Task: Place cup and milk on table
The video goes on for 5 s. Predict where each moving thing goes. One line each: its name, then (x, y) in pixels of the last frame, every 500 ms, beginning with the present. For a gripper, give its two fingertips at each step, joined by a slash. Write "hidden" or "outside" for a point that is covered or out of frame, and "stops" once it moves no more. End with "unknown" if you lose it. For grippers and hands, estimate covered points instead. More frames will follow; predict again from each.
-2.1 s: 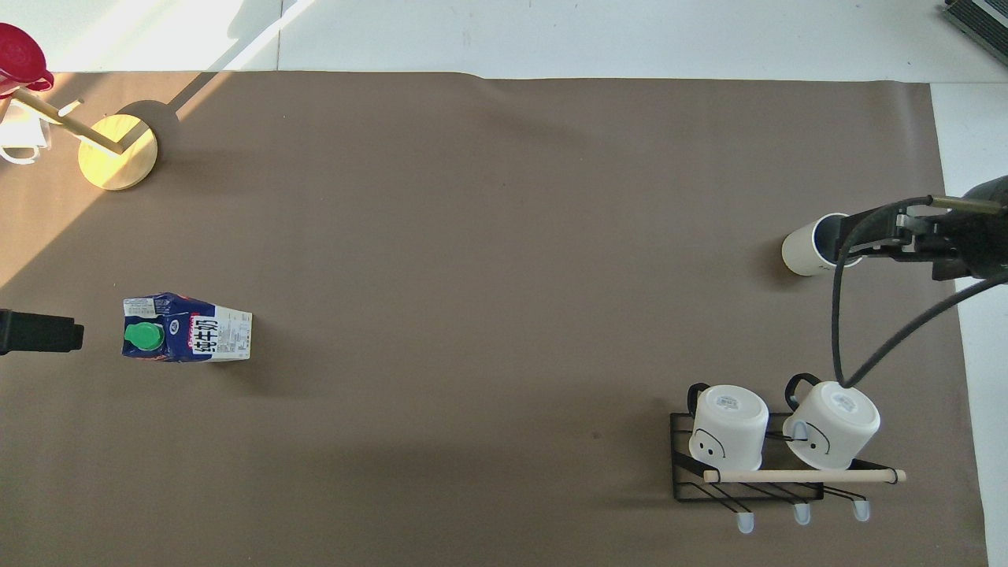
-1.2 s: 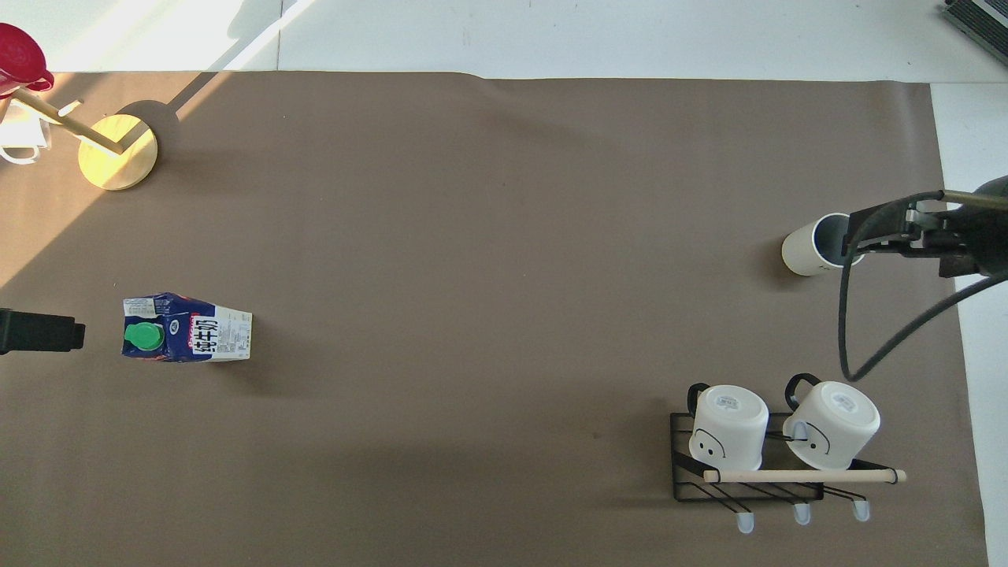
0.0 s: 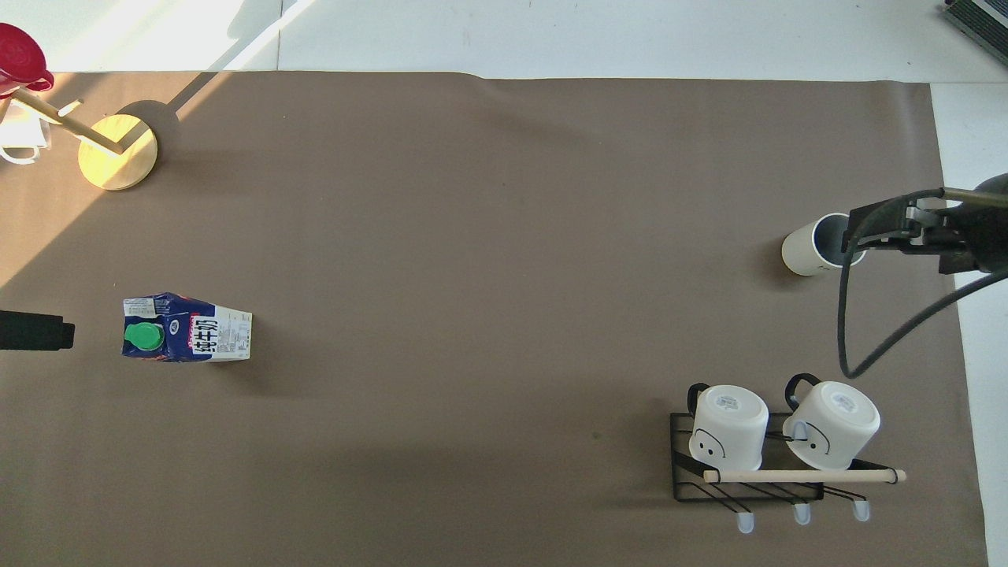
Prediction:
white cup: (824, 246) (824, 246) (824, 246) (824, 246) (824, 246) (824, 246) (812, 246) (788, 246) (680, 249) (671, 250) hidden
blue milk carton: (186, 328) (186, 328) (186, 328) (186, 328) (186, 328) (186, 328) (186, 328) (186, 328) (178, 318) (175, 316) (180, 296)
robot's left gripper: (59, 333)/outside (62, 333)/outside (62, 333)/outside (70, 337)/outside (112, 335)/(20, 334) (157, 332)/(80, 323) (183, 338)/(113, 328) (178, 338)/(125, 329) (160, 321)/(124, 315) (156, 301)/(118, 298) (167, 300)/(128, 298)
robot's right gripper: (942, 257)/(851, 238) (950, 256)/(859, 236) (945, 222)/(861, 204) (910, 204)/(840, 193) (862, 234)/(800, 227) (835, 248)/(781, 246) (807, 253)/(791, 254) (770, 241)/(768, 241) (648, 247)/(645, 247) (528, 282)/(525, 282) (479, 305)/(476, 305)

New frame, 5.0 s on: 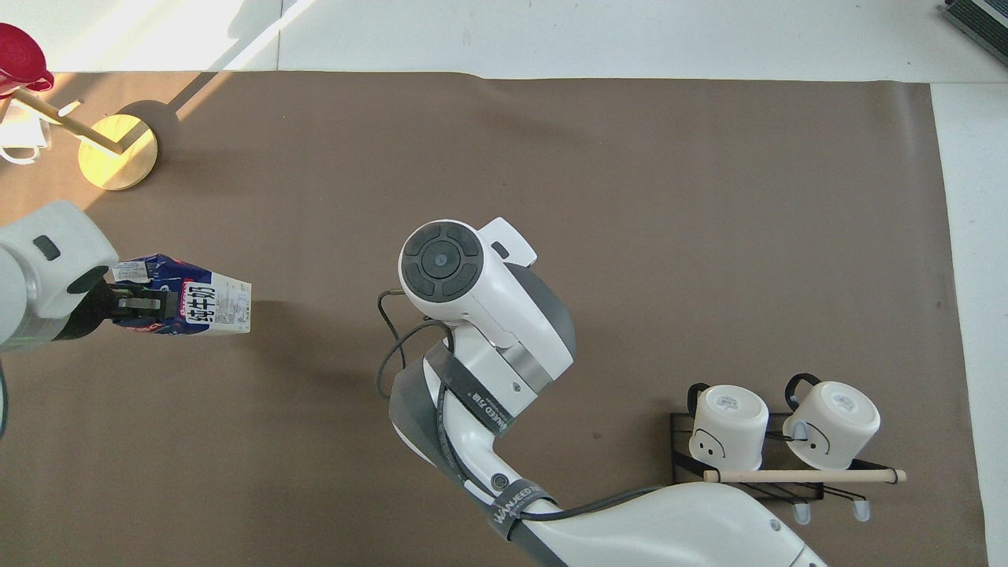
blue milk carton: (180, 296) (183, 296) (274, 307) (339, 315) (374, 321) (375, 321) (388, 324) stops
robot's left gripper: (167, 300)/(128, 298) (182, 302)/(143, 302) (261, 307)/(223, 309) (337, 316)/(300, 319) (372, 321)/(337, 322) (376, 324)/(339, 325) (388, 324)/(350, 325) (408, 323)/(350, 327) (384, 314)/(309, 319) (171, 287)/(74, 282) (98, 296)/outside
robot's right gripper: (479, 305)/(476, 304) (494, 300)/(465, 298) (548, 260)/(485, 250) (715, 240)/(643, 219) (888, 235)/(802, 215) (943, 240)/(853, 223) (940, 252)/(850, 235) stops

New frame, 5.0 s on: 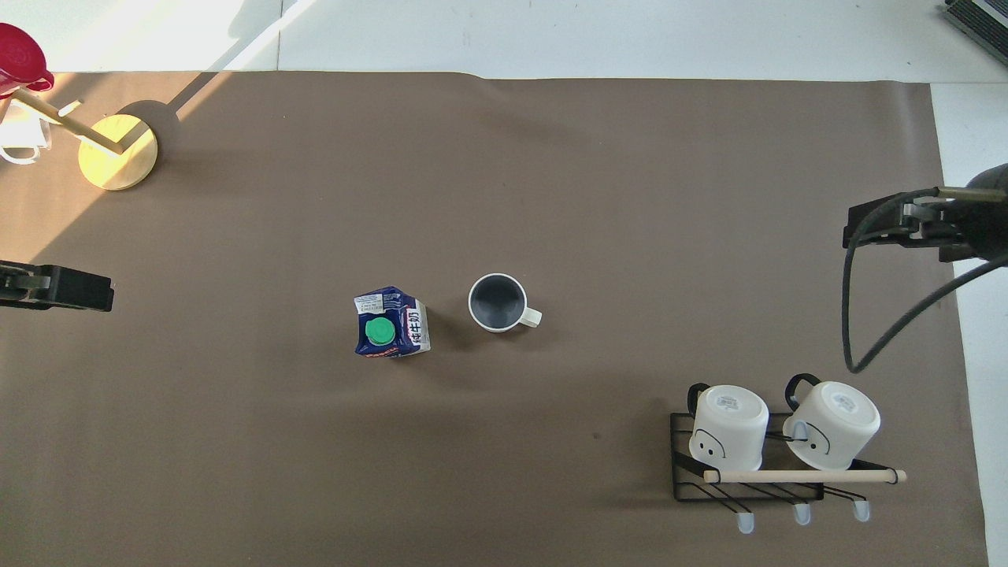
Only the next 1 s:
robot's left gripper: (99, 296)/outside (117, 295)/(21, 291) (118, 296)/(21, 292)

